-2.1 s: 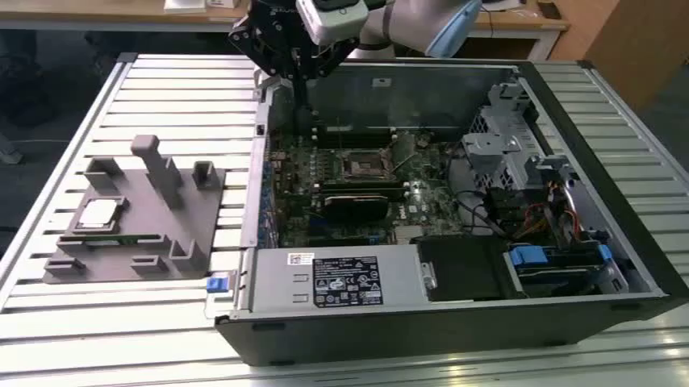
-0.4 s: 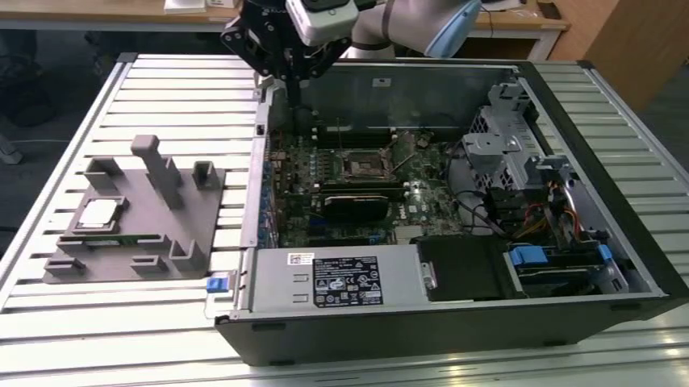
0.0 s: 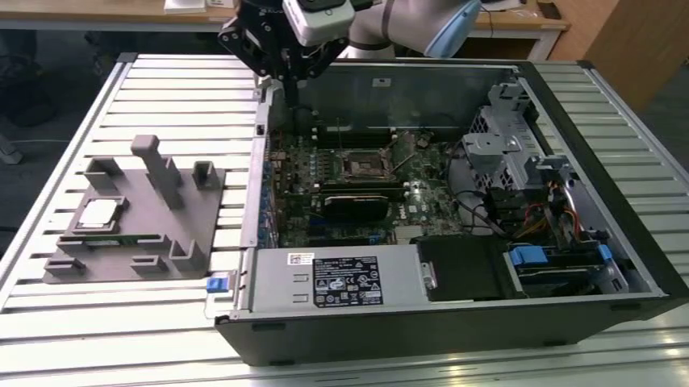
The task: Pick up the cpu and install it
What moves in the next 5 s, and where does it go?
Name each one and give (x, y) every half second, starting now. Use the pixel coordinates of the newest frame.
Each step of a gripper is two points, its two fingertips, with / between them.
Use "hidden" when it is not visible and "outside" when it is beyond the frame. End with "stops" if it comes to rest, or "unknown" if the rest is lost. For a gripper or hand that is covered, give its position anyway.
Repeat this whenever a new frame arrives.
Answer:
gripper: (295, 117)/(295, 117) (292, 118)/(292, 118) (289, 118)/(289, 118) (286, 118)/(286, 118) (284, 119)/(283, 119) (281, 119)/(281, 119) (279, 119)/(279, 119) (276, 120)/(275, 120) (271, 120)/(270, 120) (267, 121)/(266, 121) (263, 121)/(263, 121)

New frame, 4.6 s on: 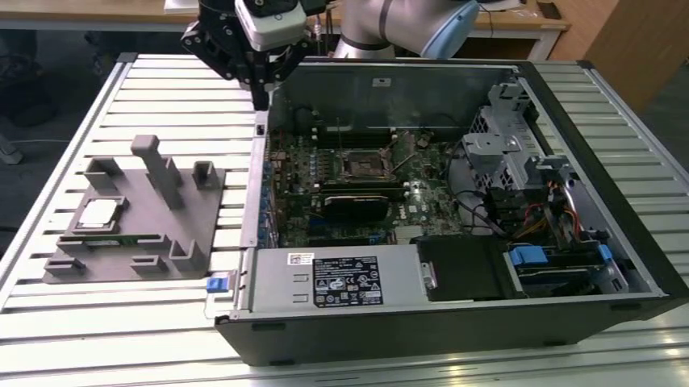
gripper: (266, 121)/(266, 121) (263, 121)/(262, 121) (260, 122)/(259, 122) (257, 122)/(256, 122) (254, 122)/(254, 122) (252, 123)/(251, 123) (249, 123)/(249, 123) (246, 124)/(246, 124) (233, 124)/(232, 124) (214, 125)/(214, 125) (197, 125)/(196, 125)

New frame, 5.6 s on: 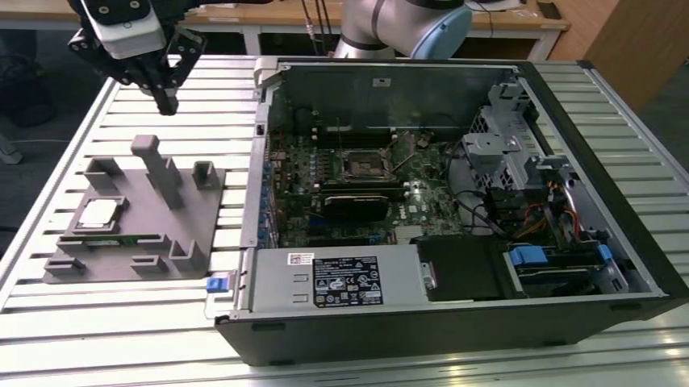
gripper: (181, 126)/(180, 126) (168, 127)/(167, 127) (155, 127)/(155, 127) (143, 128)/(142, 128) (130, 129)/(130, 129) (116, 130)/(116, 130) (101, 130)/(101, 130) (86, 131)/(85, 131) (70, 132)/(70, 132) (56, 133)/(55, 133) (49, 134)/(49, 134)

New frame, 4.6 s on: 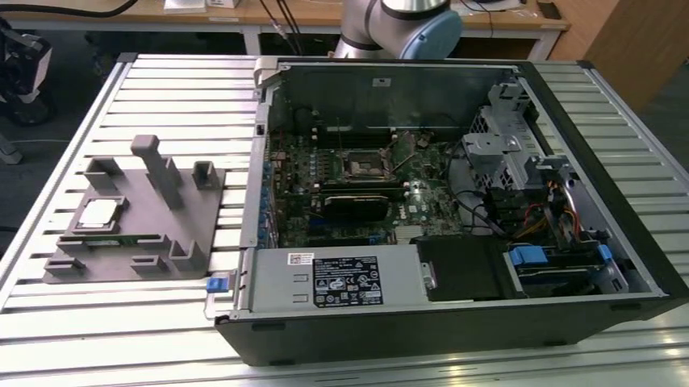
gripper: (54, 134)/(53, 134) (49, 134)/(48, 134) (49, 135)/(49, 135) (50, 136)/(50, 136) (52, 138)/(51, 138) (53, 139)/(53, 139) (54, 141)/(54, 141) (56, 144)/(55, 144) (57, 147)/(57, 147) stops

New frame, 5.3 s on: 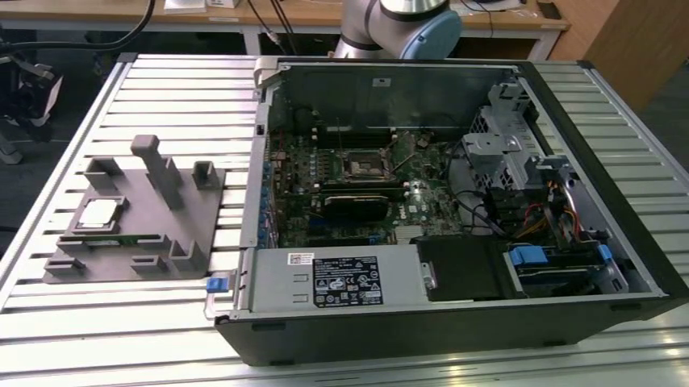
gripper: (62, 152)/(61, 152) (63, 154)/(63, 154) (65, 156)/(65, 156) (67, 158)/(67, 158) (69, 160)/(68, 160) (73, 163)/(66, 163) (80, 167)/(59, 166) (88, 168)/(50, 167) (91, 169)/(45, 168) (92, 171)/(46, 170) (93, 173)/(47, 173)

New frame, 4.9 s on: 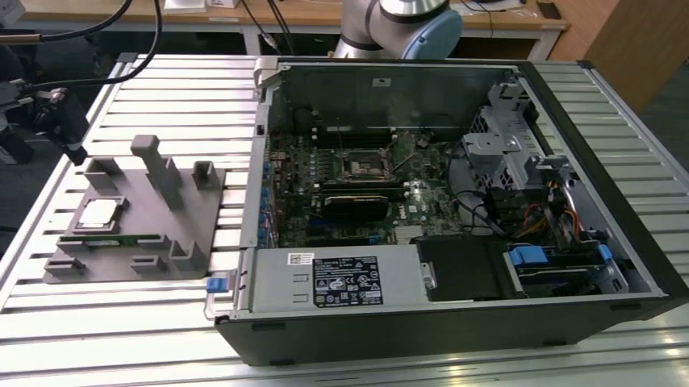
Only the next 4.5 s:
gripper: (93, 173)/(47, 172) (94, 175)/(48, 174) (94, 176)/(48, 176) (96, 180)/(50, 180) (98, 184)/(52, 184) (99, 185)/(54, 186) stops

